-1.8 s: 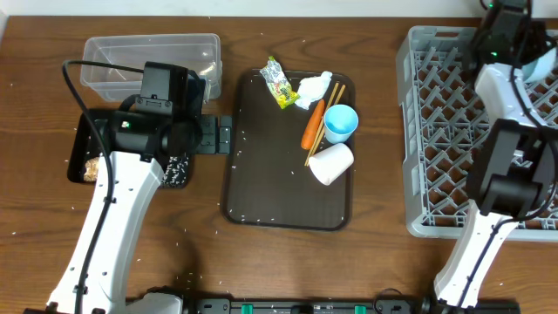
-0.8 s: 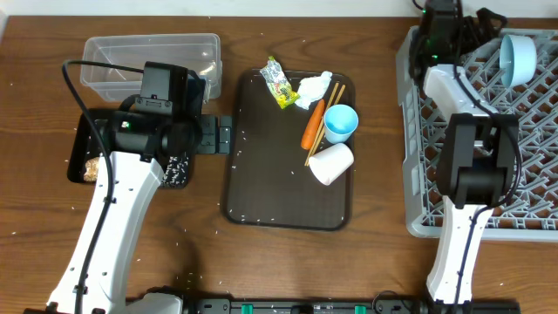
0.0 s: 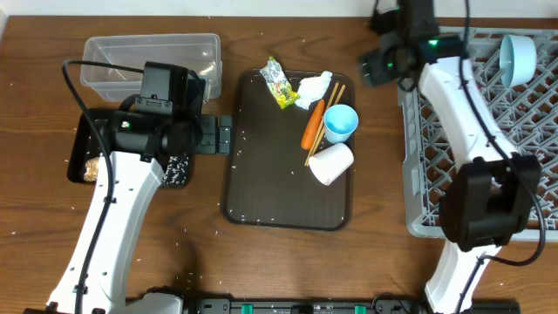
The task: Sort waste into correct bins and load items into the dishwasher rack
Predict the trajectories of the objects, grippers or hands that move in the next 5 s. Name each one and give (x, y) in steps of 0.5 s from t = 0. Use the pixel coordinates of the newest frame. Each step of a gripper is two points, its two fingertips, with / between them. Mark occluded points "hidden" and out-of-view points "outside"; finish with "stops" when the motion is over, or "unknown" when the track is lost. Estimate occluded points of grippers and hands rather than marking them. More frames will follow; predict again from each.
light blue cup: (340, 123) (340, 123) (340, 123) (340, 123) (340, 123) (336, 126) (329, 129) (324, 118) (311, 100) (305, 97) (306, 98)
robot's left gripper: (186, 130)/(230, 133) (186, 130)/(230, 133) (193, 116)/(237, 117) (244, 76)/(282, 81) (299, 110)/(333, 120) (304, 123)/(334, 132) (313, 124)/(320, 126) (308, 109)/(309, 109) (295, 96)/(296, 96) stops
robot's right gripper: (354, 72)/(384, 62) (349, 83)/(375, 81) (384, 83)/(410, 85) (415, 74)/(442, 79) (414, 77)/(441, 82) (414, 80)/(440, 85) (414, 80)/(441, 85) (397, 81)/(428, 85) (358, 79)/(372, 70) (328, 104)/(323, 86) (311, 110)/(305, 92)

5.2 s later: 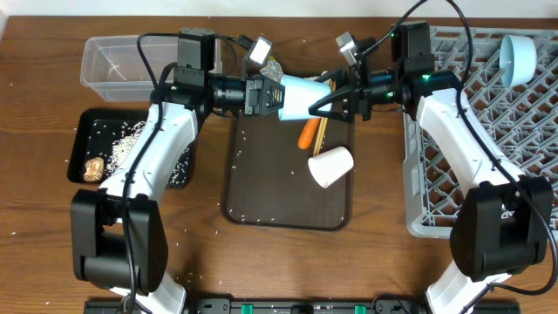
light blue cup: (305, 98) (306, 98) (350, 84) (394, 71) (438, 66) (458, 70) (444, 82) (437, 88) (434, 93) stops
robot's left gripper: (299, 96)/(299, 96) (297, 94)/(300, 98) (293, 92)/(299, 96) (267, 104)/(281, 104) (252, 109)/(268, 109) (250, 112)/(266, 112) (248, 115)/(264, 114) (248, 115)/(264, 114) (248, 115)/(264, 114) (271, 134)/(291, 137) (299, 157)/(324, 162)
robot's right gripper: (309, 107)/(305, 93) (313, 105)/(308, 91) (354, 75)/(361, 71) (395, 69)/(410, 74) (440, 60)/(462, 66) (455, 69)/(478, 76) (433, 79)/(455, 84) (426, 88)/(448, 93) (416, 65)/(457, 74) (412, 62)/(452, 72) (401, 64)/(441, 72)

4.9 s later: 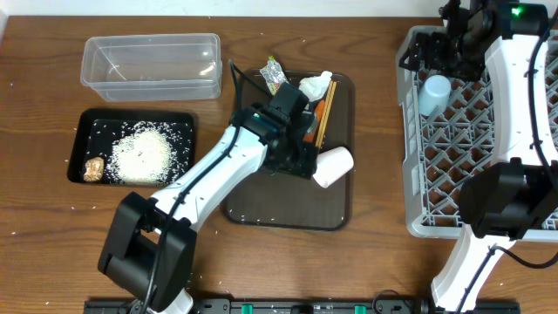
pale pink cup: (331, 167) (331, 167) (331, 166) (326, 161) (326, 161) (306, 136) (287, 112) (292, 101) (292, 95) stops
robot's left gripper: (295, 162)/(318, 168) (302, 165)/(329, 162) (313, 164)/(338, 158) (335, 160)/(343, 158) (343, 160)/(344, 160) (301, 117)/(301, 116) (295, 106)/(295, 106) (297, 99)/(297, 98) (298, 93)/(298, 93) stops
robot's right gripper: (402, 64)/(443, 72) (397, 66)/(438, 72) (398, 66)/(439, 72) (398, 67)/(440, 73) (398, 70)/(439, 75) (362, 81)/(386, 83) (311, 101)/(312, 95) (306, 102)/(306, 96) (302, 102)/(301, 95) (301, 98)/(300, 90) (300, 96)/(299, 90)

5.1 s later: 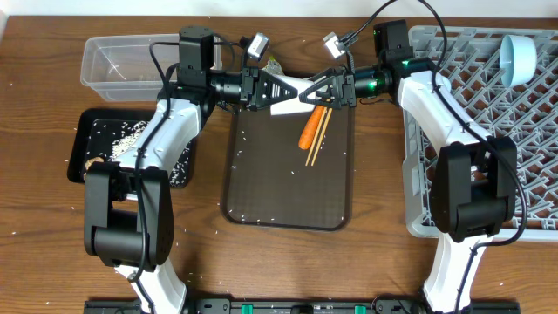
pale pink cup: (292, 96) (315, 87) (339, 88) (375, 96) (423, 103) (455, 117) (447, 130) (437, 132) stops
robot's left gripper: (297, 92)/(297, 92) (297, 93)/(297, 92) (297, 93)/(298, 92) (286, 100)/(293, 97) (243, 126)/(259, 120) (237, 129)/(254, 123) (237, 129)/(254, 123) (236, 130)/(254, 124) (241, 132)/(266, 126) (256, 123)/(288, 124) (285, 112)/(316, 127)
robot's right gripper: (300, 96)/(299, 91) (312, 90)/(311, 86) (352, 84)/(356, 84) (377, 84)/(391, 85) (427, 100)/(449, 103) (451, 106)/(474, 110) (436, 120)/(471, 127) (420, 110)/(462, 120) (360, 81)/(400, 77) (338, 79)/(380, 72) (382, 79)/(426, 81)

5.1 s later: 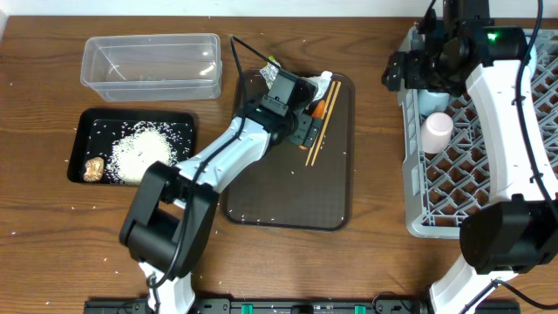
orange carrot: (311, 125) (311, 125) (312, 125) (310, 123) (278, 122) (204, 124) (160, 133) (162, 139) (167, 143) stops
robot's left gripper: (284, 113)/(315, 128) (288, 124)/(315, 139) (299, 130)/(312, 138) (299, 133)/(307, 138) (286, 131)/(295, 135) (196, 138)/(206, 135) (157, 139)/(166, 134) (163, 151)/(172, 146) (155, 158)/(181, 145) (195, 100)/(230, 98) (201, 102)/(242, 97)
robot's right gripper: (386, 80)/(429, 83) (388, 81)/(432, 84) (388, 84)/(432, 87) (388, 83)/(432, 86) (388, 84)/(432, 87) (388, 84)/(432, 87) (388, 84)/(432, 87) (388, 84)/(432, 87) (388, 83)/(432, 86) (388, 80)/(431, 83) (332, 72)/(370, 76)

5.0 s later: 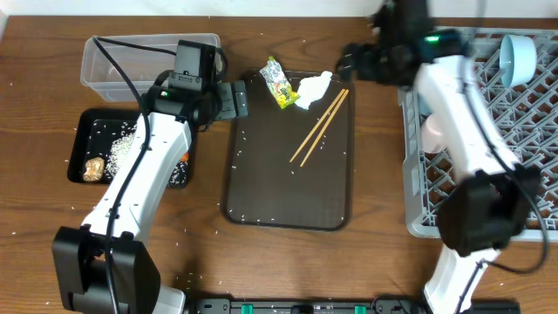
yellow-green snack wrapper: (279, 83) (279, 83) (279, 83) hidden (275, 101) hidden (175, 66) hidden hidden hidden hidden
crumpled white tissue: (313, 89) (313, 89) (313, 89) (311, 90) (298, 108) (221, 26) (199, 76) hidden hidden hidden hidden
robot's left gripper: (201, 102)/(242, 97) (233, 76)/(273, 76) (278, 74)/(313, 82) (284, 89)/(299, 93) (283, 102)/(284, 102) (194, 32)/(195, 32) (142, 57)/(182, 51) (174, 66)/(218, 63) (180, 82)/(223, 77) stops
robot's right gripper: (332, 72)/(370, 76) (345, 74)/(382, 84) (399, 63)/(442, 75) (403, 67)/(448, 77) (403, 67)/(448, 77) (403, 69)/(448, 79) (403, 69)/(448, 79) (378, 74)/(423, 81) (319, 119)/(350, 118) (319, 127)/(343, 127) (326, 125)/(344, 125)

